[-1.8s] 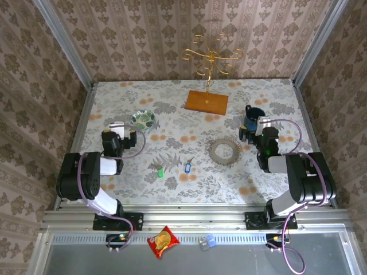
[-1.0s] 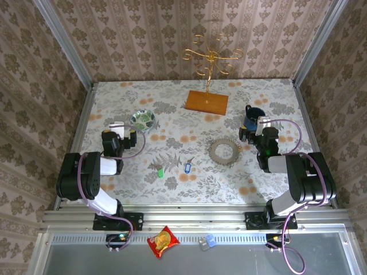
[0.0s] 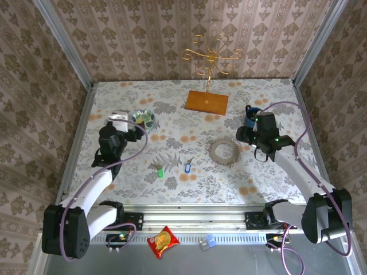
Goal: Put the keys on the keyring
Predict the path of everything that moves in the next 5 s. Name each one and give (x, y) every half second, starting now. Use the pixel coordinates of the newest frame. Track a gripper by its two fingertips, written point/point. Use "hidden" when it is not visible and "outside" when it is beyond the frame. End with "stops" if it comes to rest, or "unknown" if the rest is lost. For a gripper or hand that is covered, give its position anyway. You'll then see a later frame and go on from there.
large metal keyring disc: (224, 152) (224, 152) (224, 152) (224, 152) (224, 152) (224, 152) (221, 151) (214, 148) (205, 146) (200, 149) (196, 151)
robot's left gripper: (121, 117)/(140, 119) (180, 143)/(195, 150) (206, 158)/(215, 162) (212, 162)/(218, 165) (214, 164)/(217, 165) (217, 164)/(218, 164) (212, 156)/(213, 157) (210, 141)/(210, 141) (201, 132)/(201, 132) (196, 136)/(196, 136) (197, 141)/(197, 141)
robot's right gripper: (240, 133)/(253, 136) (239, 153)/(251, 156) (242, 155)/(254, 159) (241, 153)/(253, 158) (241, 153)/(252, 158) (240, 153)/(252, 157) (240, 149)/(252, 154) (235, 126)/(247, 129) (225, 113)/(236, 111) (210, 141)/(214, 132) (203, 147)/(204, 140)

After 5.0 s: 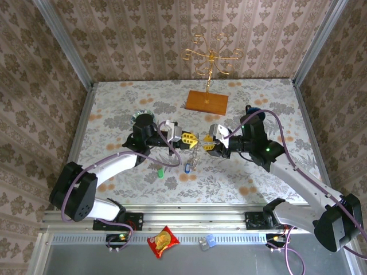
large metal keyring disc: (196, 151) (199, 155) (202, 158) (204, 162) (200, 165) stops
robot's left gripper: (197, 141)/(197, 142) (200, 144)/(200, 145) (200, 145)/(200, 145) (201, 153)/(201, 154) (200, 155)/(200, 157) stops
robot's right gripper: (203, 147)/(204, 140) (200, 146)/(201, 141) (201, 145)/(201, 145) (202, 154)/(202, 154) (201, 158)/(201, 158) (201, 159)/(201, 159) (202, 161)/(202, 158) (201, 160)/(201, 157) (200, 159)/(200, 159) stops

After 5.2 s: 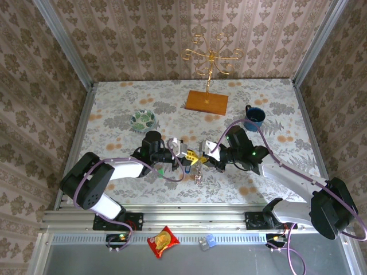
large metal keyring disc: (200, 166) (197, 161) (178, 161) (159, 160) (149, 160) (148, 161) (147, 161) (147, 161) (161, 163) (181, 166) (186, 167)
key with blue tag: (189, 166) (189, 166) (189, 166) (189, 166) hidden (189, 166) (189, 166) (189, 166) hidden (213, 156) hidden
robot's left gripper: (198, 158)/(198, 159) (196, 151)/(196, 152) (178, 143)/(178, 144) (152, 144)/(152, 145) (143, 149)/(143, 150) (142, 150)/(143, 150) (142, 150)/(143, 150) (143, 150)/(143, 150) (152, 153)/(152, 153) (175, 154)/(176, 155) (186, 156)/(186, 156)
robot's right gripper: (200, 161)/(200, 160) (206, 154)/(208, 148) (212, 145)/(215, 143) (198, 164)/(204, 161) (185, 173)/(193, 170) (186, 163)/(192, 162) (189, 161)/(191, 161) (189, 161)/(190, 161) (196, 153)/(196, 153) (215, 148)/(215, 148) (211, 158)/(211, 158)

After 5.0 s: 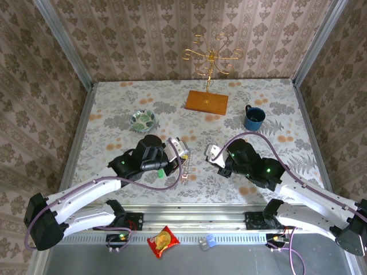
large metal keyring disc: (186, 167) (192, 170) (195, 172) (195, 173) (194, 173) (194, 173) (195, 173) (196, 173) (196, 172) (193, 171) (193, 172)
robot's left gripper: (186, 156)/(186, 156) (191, 162)/(191, 163) (192, 162)/(192, 162) (192, 162)/(193, 163) (192, 163)/(192, 163) (192, 163)/(192, 163) (192, 163)/(192, 163) (192, 163)/(192, 163) (193, 162)/(193, 163) (192, 163)/(192, 163) (190, 161)/(190, 161)
robot's right gripper: (211, 159)/(211, 158) (198, 163)/(198, 163) (197, 161)/(197, 161) (196, 161)/(196, 161) (199, 162)/(199, 162) (197, 163)/(197, 163) (197, 162)/(197, 162) (196, 164)/(196, 163) (195, 169)/(196, 164) (205, 159)/(209, 151) (206, 152)/(212, 147)

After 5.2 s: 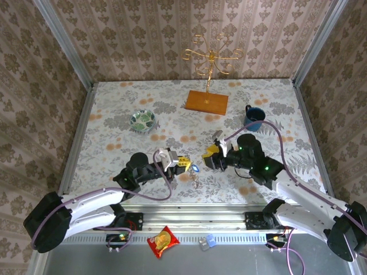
robot's right gripper: (202, 157)/(207, 150) (196, 166)/(197, 160) (198, 170)/(199, 162) (196, 175)/(196, 170) (195, 173)/(195, 173) (195, 174)/(195, 174) (196, 178)/(196, 172) (198, 171)/(199, 166) (195, 167)/(197, 163) (196, 168)/(197, 165) (196, 168)/(196, 168)

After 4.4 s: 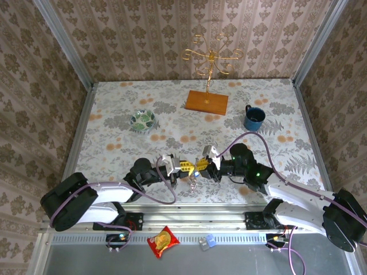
robot's right gripper: (196, 168)/(197, 165) (196, 168)/(196, 167) (197, 171)/(197, 170) (197, 172)/(199, 165) (197, 174)/(199, 167) (197, 173)/(199, 165) (198, 173)/(200, 166) (198, 176)/(198, 171) (197, 175)/(197, 174) (196, 175)/(197, 170) (195, 171)/(195, 171)

